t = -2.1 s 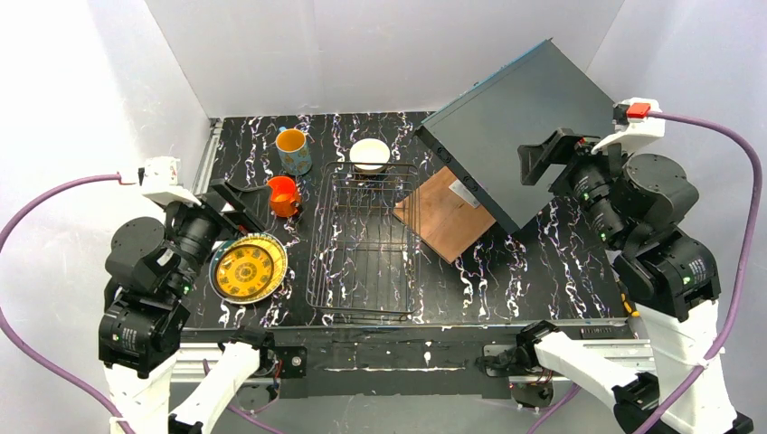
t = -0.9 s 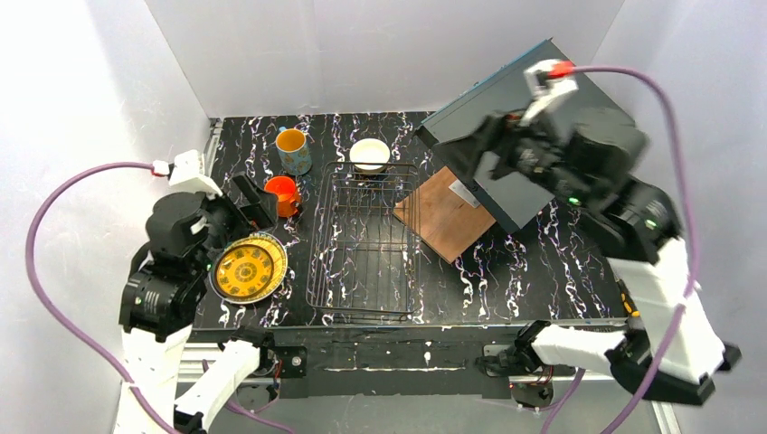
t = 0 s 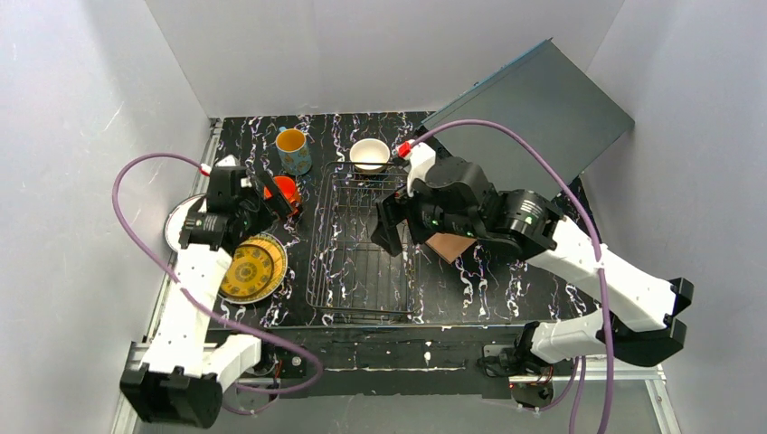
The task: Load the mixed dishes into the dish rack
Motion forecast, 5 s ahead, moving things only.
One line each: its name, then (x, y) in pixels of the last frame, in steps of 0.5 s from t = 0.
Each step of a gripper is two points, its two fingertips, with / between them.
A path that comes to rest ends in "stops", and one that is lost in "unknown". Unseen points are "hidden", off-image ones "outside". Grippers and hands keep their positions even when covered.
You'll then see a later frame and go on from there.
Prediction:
orange mug: (283, 197) (283, 197) (283, 197) (286, 191) (292, 168) (344, 157) (379, 190) (373, 180) (378, 178) (381, 208) (372, 261)
robot's left gripper: (257, 224)/(289, 208) (250, 198)/(273, 178) (273, 207)/(281, 202) (274, 206)/(275, 205) (285, 161)/(285, 161) (362, 173)/(362, 173) (380, 191)/(380, 191) (375, 180)/(375, 181) (355, 173)/(371, 181) (286, 180)/(319, 178) (275, 181)/(310, 177)
robot's right gripper: (372, 237)/(403, 215) (378, 229)/(410, 205) (364, 224)/(397, 200) (349, 225)/(382, 202) (346, 228)/(380, 208) (370, 224)/(400, 215) (374, 219)/(388, 214) (368, 207)/(372, 206) (380, 201)/(384, 200) (388, 244)/(393, 242) (400, 292)/(405, 288)

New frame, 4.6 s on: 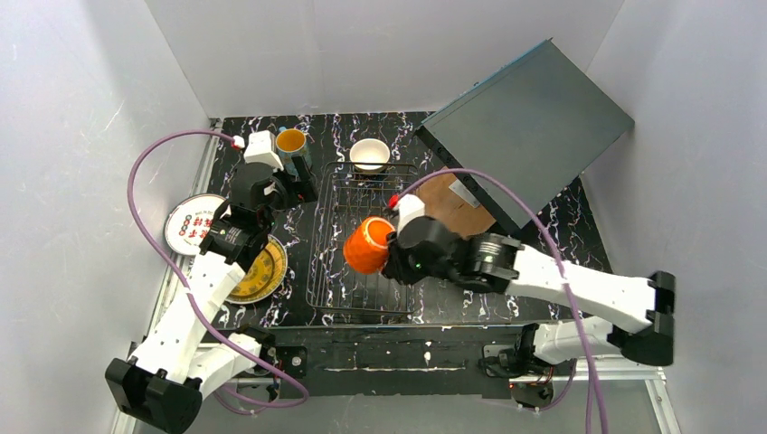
orange mug: (369, 246) (373, 266) (377, 286) (380, 296) (382, 295) (383, 294) (383, 294) (383, 297) stops
robot's left gripper: (278, 180)/(312, 176) (278, 181)/(313, 178) (284, 182)/(318, 180) (285, 182)/(318, 181) (286, 183)/(319, 181) (290, 185)/(323, 183) stops
robot's right gripper: (388, 268)/(393, 265) (402, 293)/(407, 289) (399, 302)/(404, 298) (396, 310)/(409, 299) (373, 295)/(402, 272) (380, 282)/(412, 265) (363, 277)/(393, 259) (366, 282)/(384, 271) (379, 287)/(405, 274) (421, 284)/(438, 281) (416, 287)/(421, 286)

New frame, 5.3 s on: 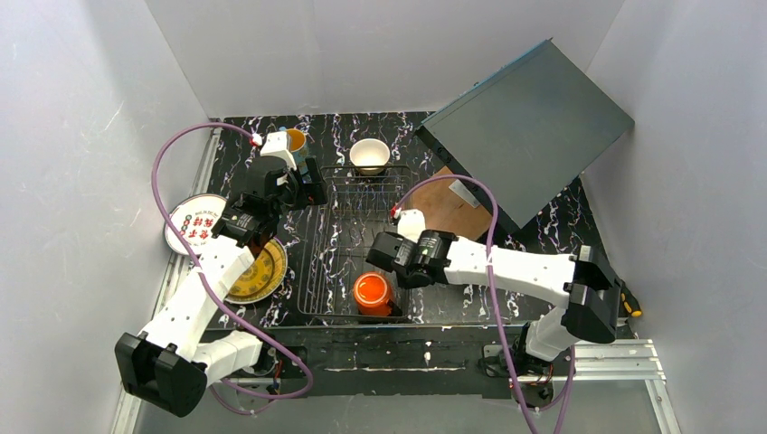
tan bowl with white interior: (369, 156) (369, 156) (369, 156) (369, 156) (369, 156) (369, 151) (336, 123) (342, 177) (348, 211) stops
robot's left gripper: (292, 186)/(324, 184) (292, 186)/(324, 184) (296, 185)/(328, 184) (324, 142)/(353, 141) (350, 151)/(370, 151) (359, 152)/(360, 152) (310, 117)/(311, 117) (310, 161)/(310, 161) (331, 196)/(332, 196) (333, 206)/(334, 206) (333, 206)/(334, 206)
robot's right gripper: (410, 277)/(414, 277) (418, 274)/(420, 273) (404, 272)/(433, 265) (401, 256)/(436, 245) (418, 258)/(452, 246) (420, 256)/(455, 244) (415, 255)/(450, 242) (388, 253)/(421, 237) (366, 233)/(392, 218) (350, 214)/(380, 215) (339, 210)/(367, 213)

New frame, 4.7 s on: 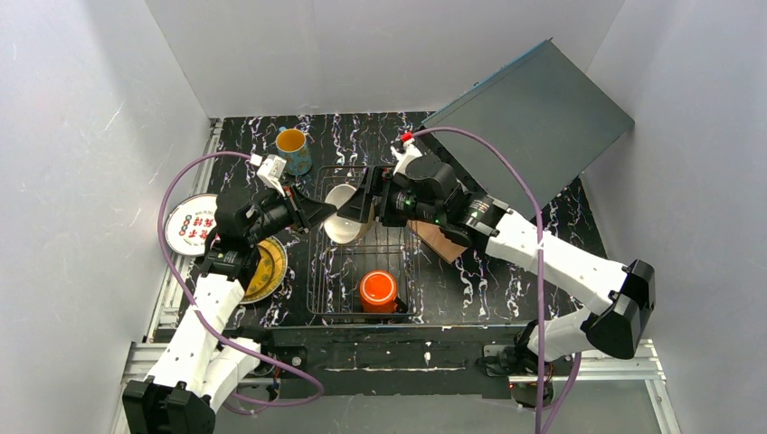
tan bowl with white interior: (348, 215) (348, 213) (348, 212) (350, 216) (354, 220) (356, 243) (347, 250) (344, 251) (354, 239) (356, 228) (349, 230)
robot's left gripper: (333, 206)/(334, 206) (334, 206)/(334, 207) (334, 205)/(334, 205) (333, 205)/(335, 206) (313, 200)/(335, 210) (249, 213)/(283, 203) (240, 219)/(274, 206) (271, 203)/(303, 200) (339, 219)/(353, 225) (342, 225)/(345, 226) (343, 226)/(344, 226)
robot's right gripper: (339, 210)/(366, 213) (344, 215)/(366, 219) (344, 214)/(363, 217) (345, 213)/(364, 216) (352, 221)/(373, 224) (348, 248)/(373, 240) (358, 239)/(358, 239) (361, 234)/(361, 234) (380, 213)/(381, 213) (374, 212)/(375, 212) (349, 225)/(382, 208)

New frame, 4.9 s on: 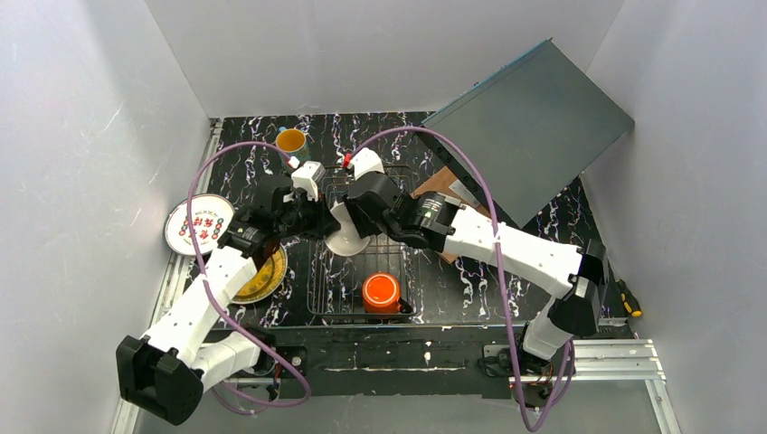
tan bowl with white interior: (349, 229) (350, 232) (351, 236) (352, 239) (354, 243) (358, 244) (361, 249) (361, 257) (362, 261) stops
robot's left gripper: (339, 223)/(340, 223) (346, 225)/(346, 226) (347, 223)/(348, 224) (347, 224)/(348, 224) (332, 213)/(350, 226) (274, 203)/(307, 206) (252, 213)/(286, 209) stops
robot's right gripper: (356, 219)/(379, 207) (355, 238)/(383, 227) (349, 245)/(369, 237) (348, 242)/(365, 237) (348, 244)/(366, 240) (354, 248)/(376, 242) (346, 253)/(369, 237) (356, 256)/(370, 235) (361, 257)/(373, 235) (355, 269)/(369, 238) (350, 279)/(367, 246)

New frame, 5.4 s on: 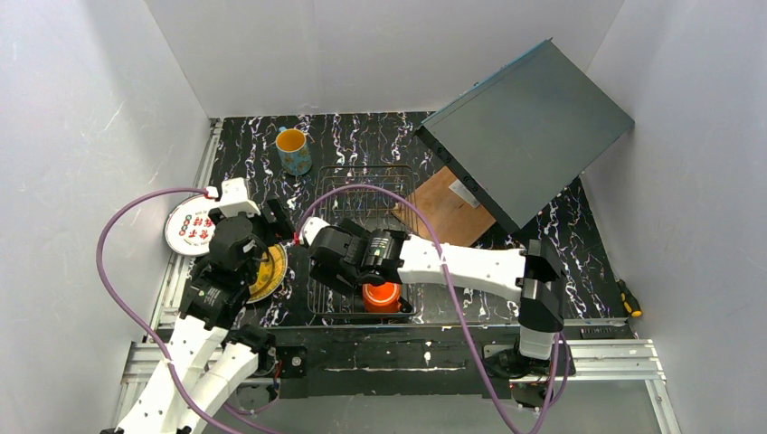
blue butterfly mug: (294, 151) (294, 151) (294, 151) (294, 151) (293, 151) (290, 146) (305, 115) (353, 180) (359, 202) stops
robot's left gripper: (251, 213)/(285, 208) (251, 213)/(288, 209) (258, 213)/(294, 208) (262, 165)/(293, 150) (270, 149)/(294, 131) (284, 159)/(285, 158) (267, 123)/(269, 121) (328, 152)/(328, 152) (365, 202)/(365, 203) stops
robot's right gripper: (344, 278)/(364, 246) (348, 263)/(375, 242) (349, 256)/(377, 235) (358, 265)/(384, 244) (371, 256)/(397, 235) (374, 253)/(400, 232) (370, 255)/(396, 235) (373, 251)/(395, 229) (381, 226)/(397, 206) (375, 222)/(386, 202) (369, 215)/(379, 199)

